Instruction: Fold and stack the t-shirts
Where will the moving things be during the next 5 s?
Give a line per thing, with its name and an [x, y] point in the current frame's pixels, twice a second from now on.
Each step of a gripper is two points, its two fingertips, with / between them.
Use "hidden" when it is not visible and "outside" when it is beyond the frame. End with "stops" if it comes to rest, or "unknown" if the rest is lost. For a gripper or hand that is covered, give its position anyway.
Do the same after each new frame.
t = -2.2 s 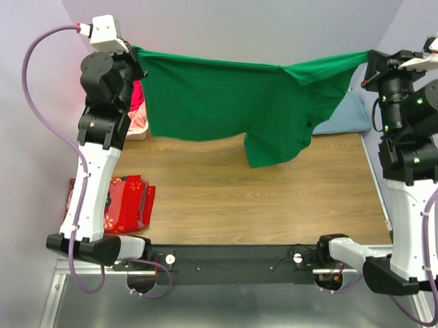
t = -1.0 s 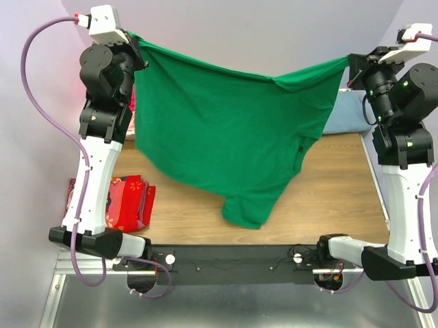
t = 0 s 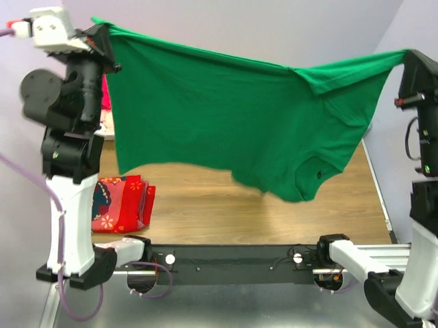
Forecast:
green t-shirt: [246, 113] [247, 161] [244, 163] [244, 157] [244, 157] [244, 157] [244, 157] [241, 158] [238, 160] stops
robot's left gripper: [104, 22]/[104, 22] [179, 110]/[179, 110] [182, 104]/[182, 104] [162, 108]/[173, 103] [166, 113]/[178, 111] [179, 151]/[189, 150] [181, 163]/[191, 162] [174, 172]/[184, 169] [164, 176]/[174, 172] [162, 155]/[172, 152] [160, 179]/[165, 177]
robot's right gripper: [411, 47]/[411, 47] [312, 73]/[312, 73] [284, 85]/[284, 85] [279, 87]/[295, 91] [292, 93]/[308, 99] [289, 144]/[305, 148] [284, 163]/[299, 167] [279, 173]/[293, 177] [276, 174]/[290, 178] [278, 163]/[292, 167] [272, 164]/[287, 167]

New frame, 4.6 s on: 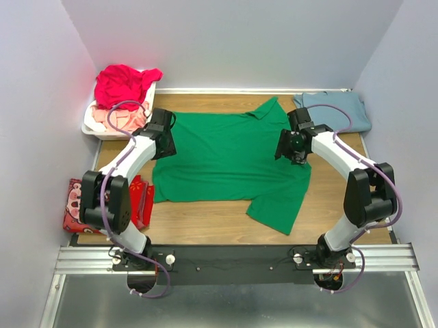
robot's left gripper: [160, 157]/[170, 154] [161, 184]/[165, 182] [158, 194]/[165, 189] [156, 198]/[163, 192] [154, 201]/[162, 196] [160, 196]/[160, 196] [156, 170]/[156, 170] [160, 169]/[160, 169] stops
robot's right gripper: [277, 159]/[291, 163] [273, 165]/[287, 168] [271, 169]/[286, 171] [271, 169]/[285, 171] [271, 169]/[285, 171] [271, 169]/[285, 171] [283, 188]/[298, 192] [289, 210]/[298, 214] [286, 224]/[298, 229] [286, 229]/[293, 232] [289, 229]/[289, 229]

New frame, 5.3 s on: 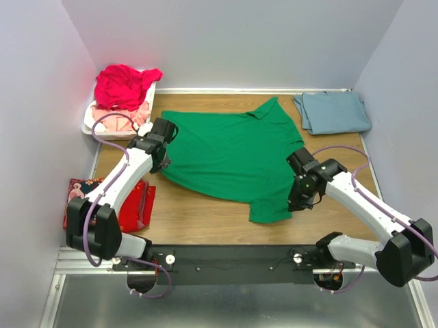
green t-shirt: [238, 158] [237, 159] [236, 156] [236, 149] [234, 145] [234, 144] [233, 141] [232, 140] [232, 140] [232, 140] [232, 145]
robot's left gripper: [159, 168]/[159, 168] [163, 185]/[163, 185] [162, 179]/[162, 179] [160, 161]/[160, 161] [163, 154]/[163, 154] [165, 149]/[165, 149] [163, 143]/[164, 143] [161, 129]/[167, 126] [157, 147]/[163, 145] [161, 162]/[167, 160] [158, 170]/[164, 168]
robot's right gripper: [290, 210]/[290, 210] [299, 202]/[299, 202] [298, 195]/[298, 195] [292, 174]/[292, 174] [303, 154]/[303, 154] [300, 145]/[300, 145] [292, 138]/[293, 139] [286, 124]/[297, 128] [281, 134]/[291, 138] [276, 163]/[285, 166] [279, 169]/[287, 173]

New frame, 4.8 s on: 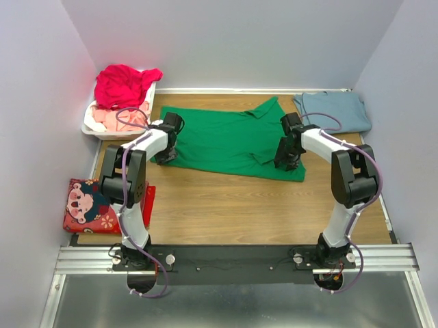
green t-shirt: [232, 141] [233, 152] [239, 163] stops
robot's left gripper: [160, 165]/[166, 163] [157, 181]/[163, 179] [157, 189]/[162, 188] [166, 162]/[169, 161] [171, 156]/[173, 155] stops
robot's right gripper: [277, 167]/[286, 170] [285, 179]/[293, 182] [302, 186]/[311, 189] [289, 172]/[298, 175] [276, 181]/[278, 181] [273, 185]/[279, 186] [273, 184]/[276, 185] [271, 181]/[278, 182] [275, 180]/[275, 180] [272, 170]/[272, 170] [261, 155]/[267, 157]

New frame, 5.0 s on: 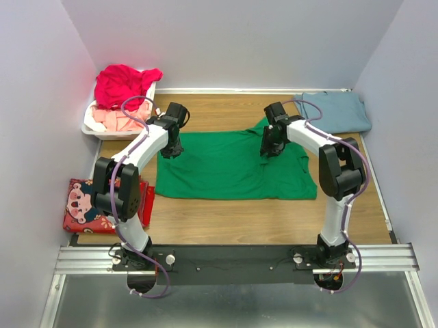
green t-shirt: [238, 163] [238, 163] [239, 163] [248, 168] [254, 172] [255, 172] [255, 172] [254, 172] [252, 171] stops
robot's left gripper: [171, 157]/[173, 157] [171, 156]/[174, 156] [172, 160]/[175, 160] [173, 160]/[175, 160] [180, 142]/[183, 142] [185, 124]/[189, 123] [179, 131]/[184, 130] [180, 134]/[182, 133] [178, 132]/[178, 132] [175, 135]/[175, 135] [174, 135]/[174, 135]
robot's right gripper: [261, 155]/[267, 156] [266, 152]/[275, 153] [282, 167]/[290, 169] [294, 175]/[301, 178] [304, 181]/[312, 184] [300, 151]/[309, 154] [297, 145]/[305, 148] [294, 139]/[302, 143] [293, 132]/[302, 135] [295, 129]/[302, 132] [294, 118]/[300, 121]

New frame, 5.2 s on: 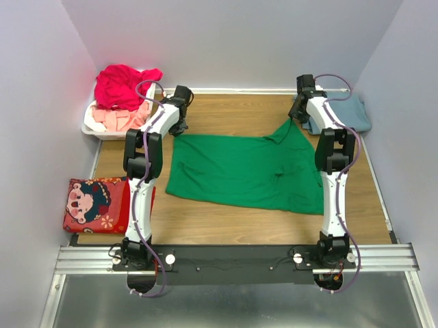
green t-shirt: [250, 170] [250, 170] [250, 170] [250, 170] [250, 170] [251, 163] [251, 156] [250, 154] [250, 161] [250, 167] [250, 168]
robot's left gripper: [174, 135]/[174, 135] [174, 135]/[174, 135] [174, 135]/[174, 135] [174, 135]/[174, 135] [174, 136]/[174, 136] [173, 132]/[173, 132] [173, 127]/[173, 127] [169, 120]/[169, 120] [166, 141]/[166, 141] [166, 149]/[166, 149] [169, 158]/[169, 158]
robot's right gripper: [292, 119]/[299, 122] [291, 116]/[297, 119] [291, 113]/[296, 116] [289, 115]/[293, 117] [290, 118]/[290, 118] [296, 106]/[296, 106] [305, 97]/[305, 97] [313, 104]/[313, 104] [322, 127]/[322, 127] [322, 154]/[322, 154] [322, 163]/[322, 163]

